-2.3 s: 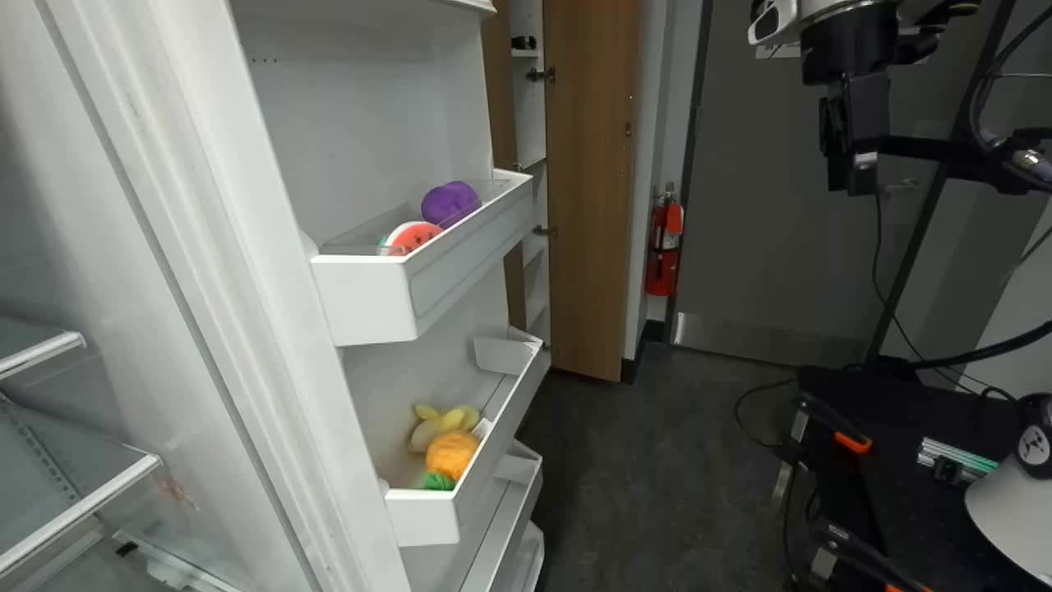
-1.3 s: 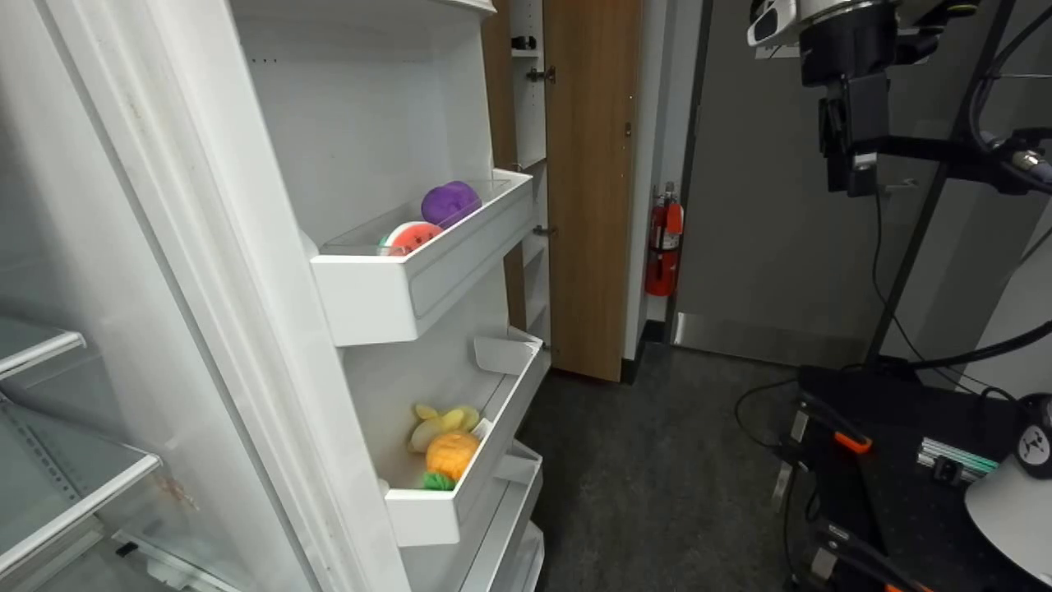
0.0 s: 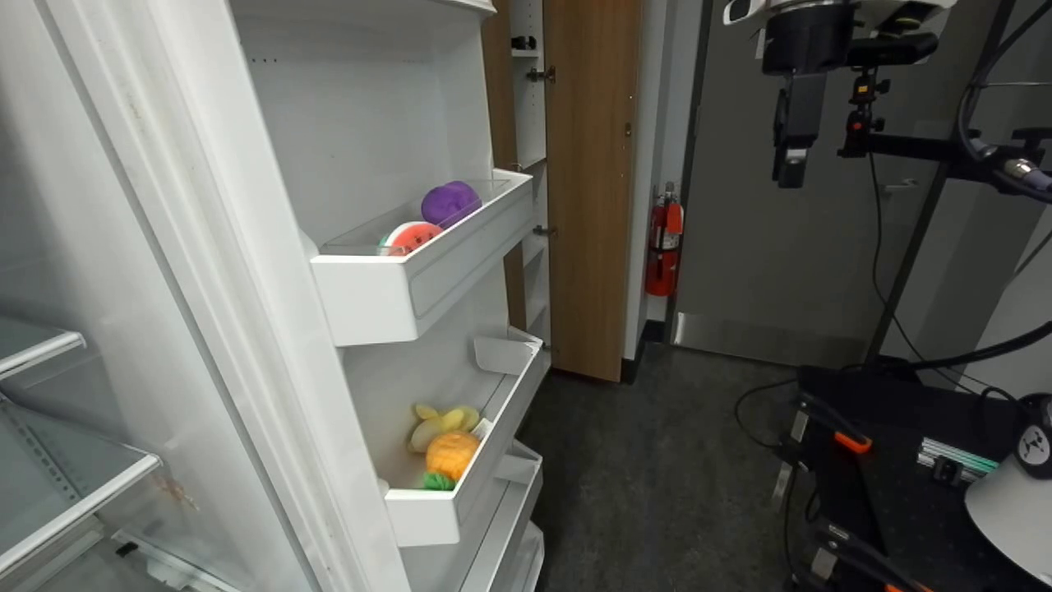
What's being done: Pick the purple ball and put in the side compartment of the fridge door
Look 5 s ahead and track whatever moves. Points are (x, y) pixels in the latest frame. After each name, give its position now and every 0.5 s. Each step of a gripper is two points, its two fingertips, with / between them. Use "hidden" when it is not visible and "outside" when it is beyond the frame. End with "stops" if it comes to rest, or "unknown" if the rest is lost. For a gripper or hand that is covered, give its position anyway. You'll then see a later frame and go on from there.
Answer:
gripper: (782, 178)/(789, 186) (727, 177)/(722, 185) (663, 169)/(652, 180) (643, 172)/(630, 184) (638, 170)/(624, 182) (585, 172)/(567, 188) (528, 160)/(505, 178) (505, 167)/(481, 186) (505, 170)/(481, 189) (500, 166)/(475, 185) (499, 166)/(472, 186)

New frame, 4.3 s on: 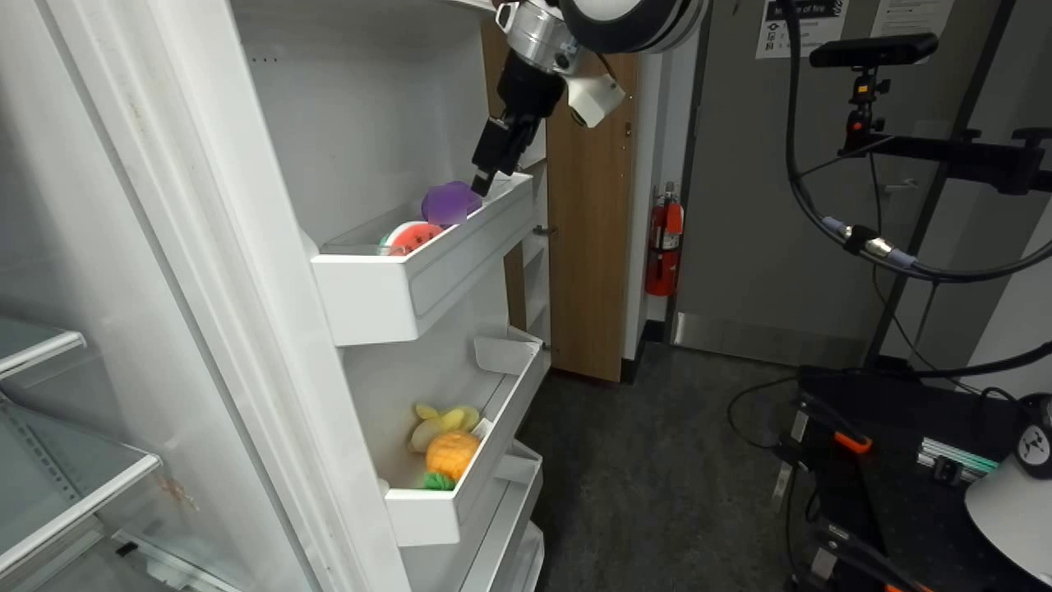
gripper: (504, 171)/(481, 191) (499, 166)/(472, 185) (499, 166)/(473, 187) (492, 175)/(467, 199) (485, 169)/(454, 187) (487, 171)/(456, 189) (483, 180)/(453, 199) (467, 185)/(454, 194) (458, 185)/(457, 185) (450, 168)/(450, 168) (463, 165)/(447, 175)

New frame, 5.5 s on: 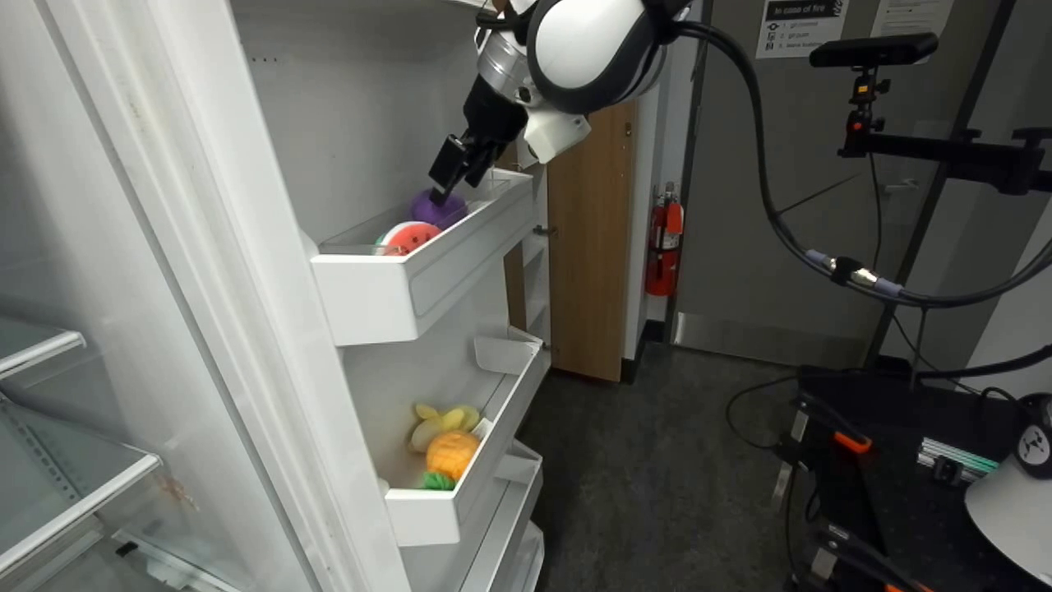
purple plush ball: (439, 212) (439, 212) (434, 210) (430, 193) (426, 171) (457, 187) (493, 208) (526, 231) (529, 264) (533, 292) (536, 303)
gripper: (469, 182)/(438, 201) (461, 192)/(438, 206) (451, 193)/(446, 197) (447, 187)/(446, 188) (442, 154)/(441, 155) (468, 142)/(468, 142) (516, 157)/(516, 157) (542, 206)/(542, 207) (545, 243)/(545, 243) (545, 271)/(546, 271) (548, 279)/(548, 280)

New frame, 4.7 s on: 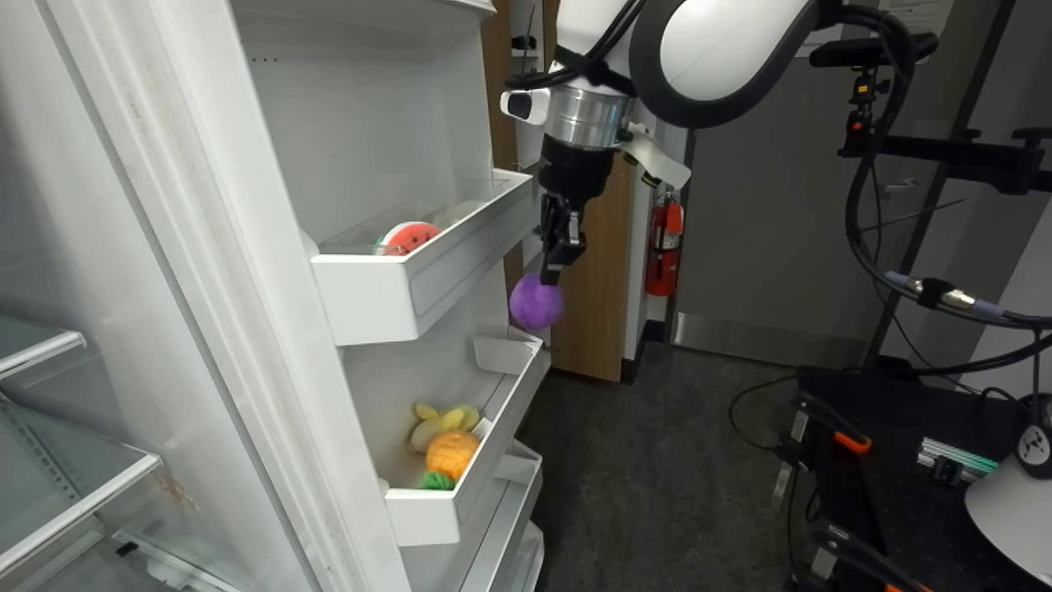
purple plush ball: (536, 303) (536, 303) (536, 311) (529, 330) (529, 332) (541, 367) (543, 375) (542, 375) (542, 371) (543, 364) (546, 349)
gripper: (548, 279)/(548, 279) (548, 279)/(548, 280) (547, 289)/(547, 290) (542, 321)/(542, 322) (539, 311)/(539, 312) (552, 356)/(552, 357) (552, 361)/(552, 362) (552, 361)/(552, 362) (552, 362)/(553, 362) (550, 347)/(550, 348) (550, 329)/(551, 330)

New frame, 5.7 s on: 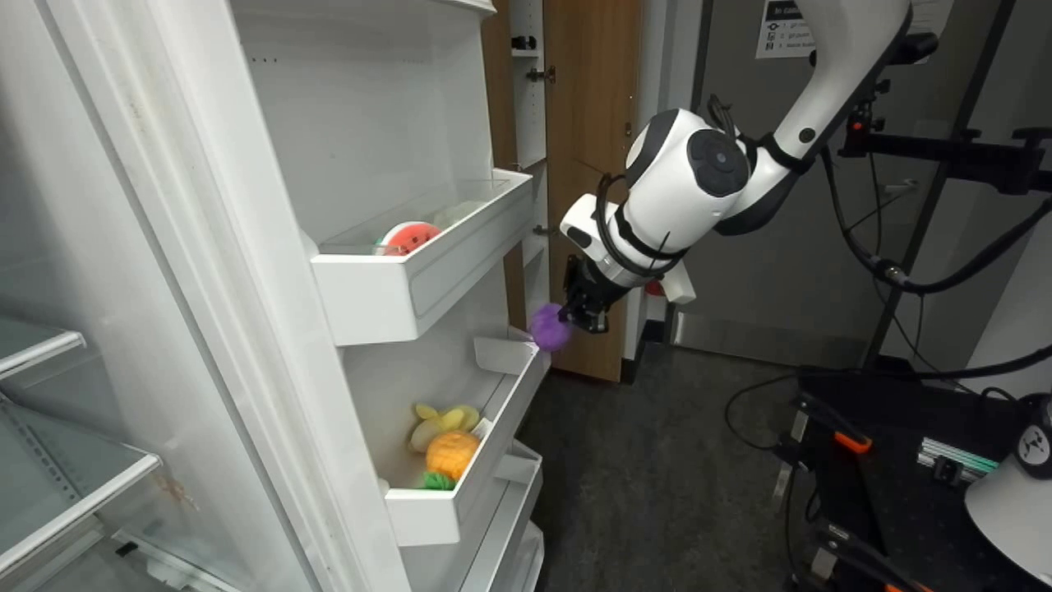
purple plush ball: (551, 327) (554, 328) (556, 329) (557, 329) (555, 330) (534, 338) (490, 392) (457, 418) (475, 417) (487, 413) (490, 408)
gripper: (563, 317)/(563, 317) (570, 317)/(570, 318) (570, 317)/(570, 318) (570, 317)/(570, 318) (569, 319)/(569, 320) (547, 325)/(548, 326) (500, 387)/(500, 388) (464, 409)/(464, 409) (469, 393)/(472, 404) (503, 349)/(514, 388) (559, 331)/(582, 374)

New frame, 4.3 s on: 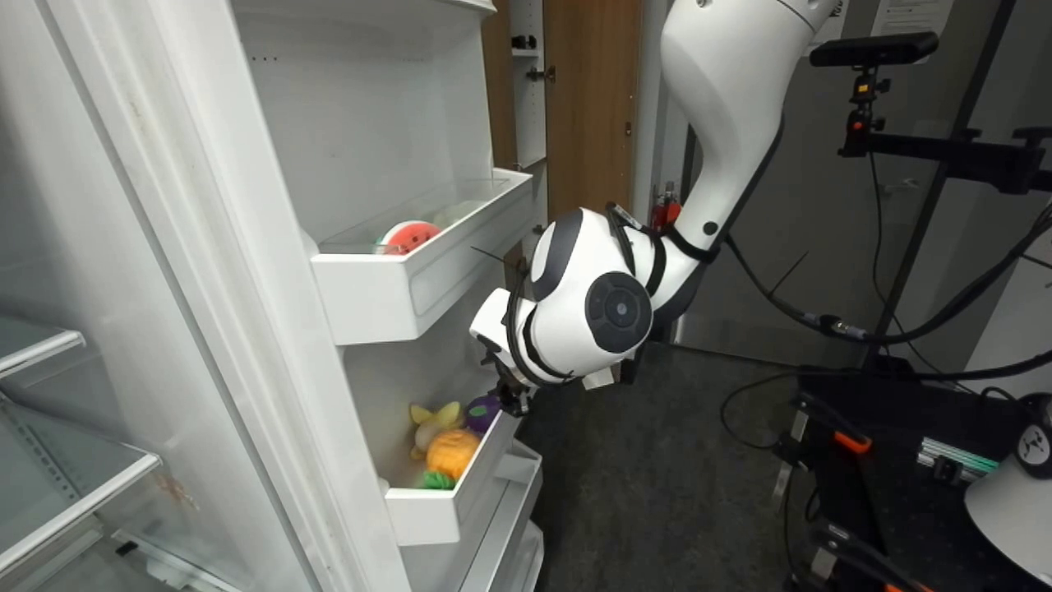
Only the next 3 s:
gripper: (486, 364)/(493, 391) (530, 337)/(549, 384) (593, 339)/(620, 378) (611, 347)/(642, 384) (548, 386)/(580, 431) (537, 385)/(567, 432) (540, 383)/(569, 430)

